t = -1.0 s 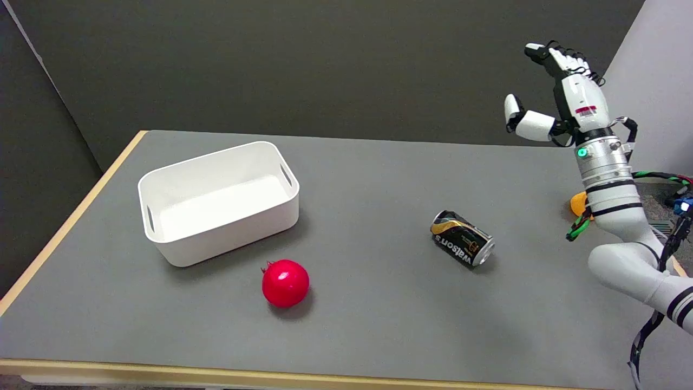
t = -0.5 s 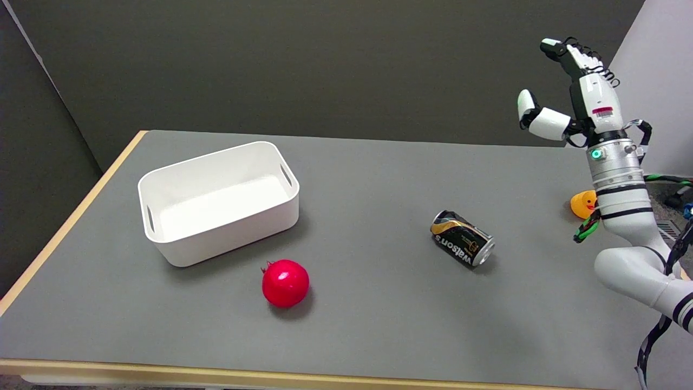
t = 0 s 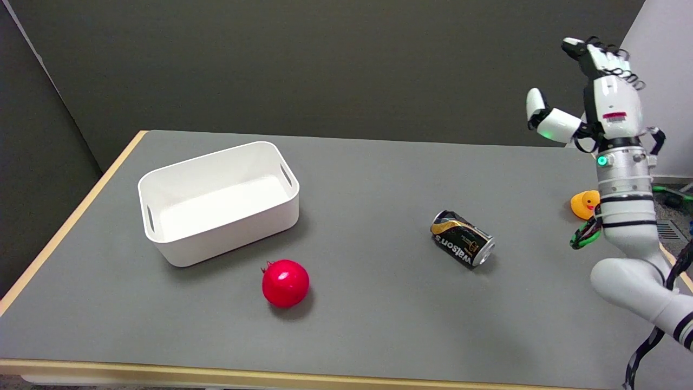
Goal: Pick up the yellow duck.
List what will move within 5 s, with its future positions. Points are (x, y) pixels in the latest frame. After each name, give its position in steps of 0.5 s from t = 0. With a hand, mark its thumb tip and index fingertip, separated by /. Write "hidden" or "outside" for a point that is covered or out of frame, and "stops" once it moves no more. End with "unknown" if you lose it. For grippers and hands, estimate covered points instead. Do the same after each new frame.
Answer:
yellow rubber duck: (588, 205) (588, 205) (588, 205) (588, 205) (588, 205) (588, 205) (588, 205) (587, 204) (586, 203) (575, 203) (559, 186)
white five-fingered robot hand: (534, 91)/(564, 42) (594, 129)/(644, 92) (612, 157)/(660, 135) (604, 168)/(653, 157) (589, 175)/(639, 170) (569, 183)/(619, 177) (565, 197)/(615, 187) (562, 199)/(609, 189) (554, 202)/(598, 191) (555, 207)/(585, 193) (545, 195)/(569, 177)

